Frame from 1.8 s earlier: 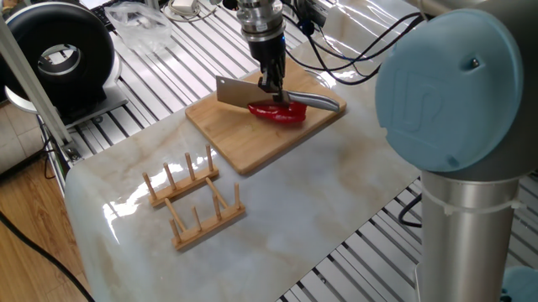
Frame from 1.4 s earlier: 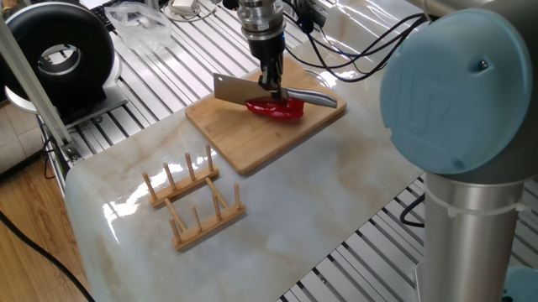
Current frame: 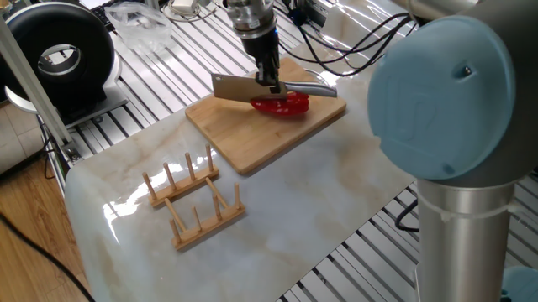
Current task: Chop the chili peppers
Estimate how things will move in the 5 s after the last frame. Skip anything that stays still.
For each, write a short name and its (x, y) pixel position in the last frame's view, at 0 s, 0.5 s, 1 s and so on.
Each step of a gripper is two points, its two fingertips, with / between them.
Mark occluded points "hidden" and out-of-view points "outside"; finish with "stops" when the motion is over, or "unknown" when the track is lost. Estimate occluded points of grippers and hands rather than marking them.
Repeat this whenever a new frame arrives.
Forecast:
steel cleaver: (266, 89) (267, 89) (271, 84) (281, 81) (287, 82) (289, 84) (286, 87) stops
gripper: (276, 92)/(276, 91) (275, 93)/(275, 92) (281, 86)/(281, 85) (291, 83)/(291, 83) (297, 84)/(297, 84) (297, 87)/(297, 87) (294, 91)/(294, 90) (294, 93)/(294, 93) (292, 95)/(292, 95) (291, 93)/(291, 92) (290, 91)/(290, 91)

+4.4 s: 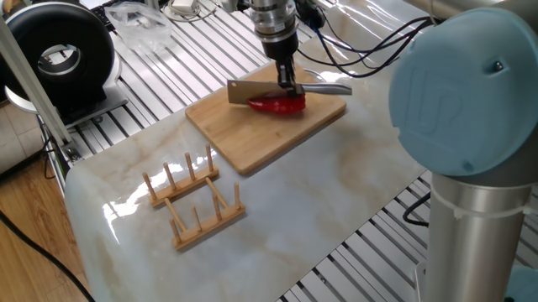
steel cleaver: (283, 91) (285, 90) (286, 88) (287, 86) (284, 87) (277, 88) (273, 88) stops
red chili pepper: (278, 102) (280, 101) (281, 99) (283, 98) (279, 99) (273, 100) (269, 100) (264, 101) (267, 100) (276, 100) (277, 101)
gripper: (291, 94)/(291, 93) (290, 91)/(290, 91) (291, 91)/(291, 90) (297, 90)/(297, 89) (289, 89)/(289, 89) (282, 93)/(282, 93) (276, 92)/(276, 92) (277, 91)/(277, 91) (282, 93)/(282, 93) (283, 87)/(283, 87) (282, 92)/(282, 92)

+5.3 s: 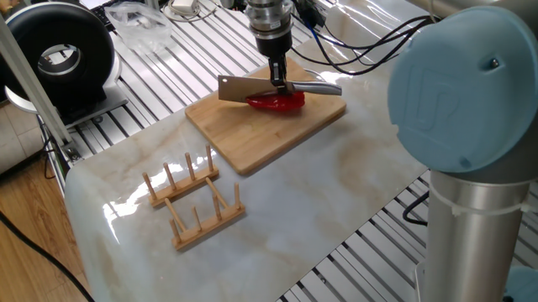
steel cleaver: (273, 89) (267, 88) (266, 88) (265, 81) (267, 79) (269, 78) (267, 79) (264, 83) (266, 81) (273, 78) (281, 79)
gripper: (282, 93)/(282, 93) (277, 91)/(277, 91) (276, 92)/(276, 92) (274, 84)/(275, 84) (279, 77)/(279, 76) (280, 78)/(281, 77) (278, 80)/(278, 80) (273, 86)/(273, 86) (276, 83)/(276, 83) (283, 81)/(283, 80) (289, 83)/(289, 83)

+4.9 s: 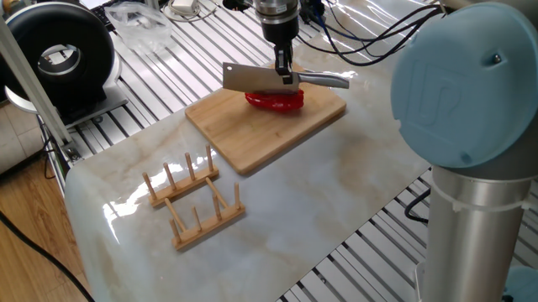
steel cleaver: (279, 80) (287, 78) (289, 79) (289, 81) (287, 84) (286, 86) (285, 86) (285, 86) (286, 89) stops
gripper: (288, 83)/(288, 83) (295, 81)/(295, 81) (299, 81)/(299, 81) (297, 86)/(297, 85) (295, 90)/(295, 90) (294, 91)/(294, 91) (293, 91)/(293, 90) (293, 91)/(293, 91) (293, 94)/(293, 93) stops

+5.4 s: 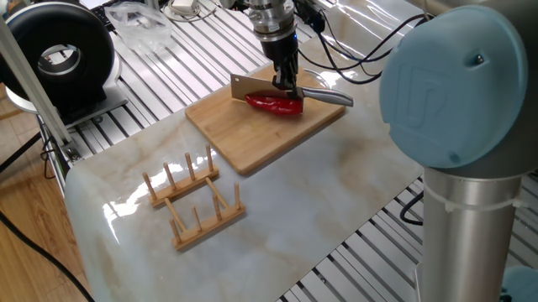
steel cleaver: (285, 92) (286, 91) (287, 90) (287, 89) (282, 89) (278, 89) (276, 89) (273, 88) (269, 87) (265, 85) (263, 84)
red chili pepper: (276, 104) (276, 103) (277, 103) (277, 102) (274, 103) (271, 104) (269, 105) (267, 105) stops
gripper: (292, 97)/(292, 96) (293, 95)/(293, 95) (297, 93)/(297, 92) (293, 94)/(293, 93) (289, 94)/(289, 94) (284, 94)/(284, 94) (281, 95)/(281, 94) (277, 94)/(277, 93) (276, 92)/(276, 92) stops

